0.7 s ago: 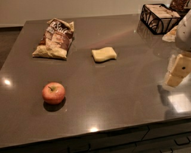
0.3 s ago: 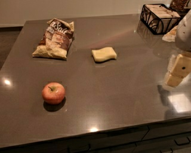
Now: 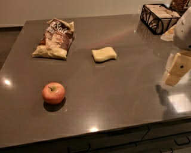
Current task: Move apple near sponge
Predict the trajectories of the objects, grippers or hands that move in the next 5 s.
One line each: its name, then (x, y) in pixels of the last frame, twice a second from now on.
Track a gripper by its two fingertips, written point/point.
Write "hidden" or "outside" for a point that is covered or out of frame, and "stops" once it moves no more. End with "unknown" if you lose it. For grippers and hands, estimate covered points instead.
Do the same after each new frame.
red apple: (54, 94) (54, 94) (54, 94) (54, 94) (54, 94) (54, 94) (54, 94) (54, 94) (54, 94) (54, 88) (57, 81)
robot gripper: (166, 87)/(162, 38) (142, 87)/(140, 40) (120, 88)/(120, 46) (104, 93)/(104, 52) (91, 101)/(90, 60) (78, 109)/(79, 66) (65, 114)/(67, 71) (60, 112)/(62, 74) (55, 110)/(57, 76) (55, 100)/(57, 78) (58, 93)/(60, 71)

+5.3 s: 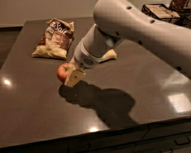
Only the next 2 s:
red apple: (67, 73) (82, 67) (94, 63) (100, 62) (104, 62)
robot gripper: (68, 85)/(70, 64) (82, 79)/(85, 58) (93, 74)/(96, 55) (99, 73)/(102, 54) (103, 72)/(107, 55)

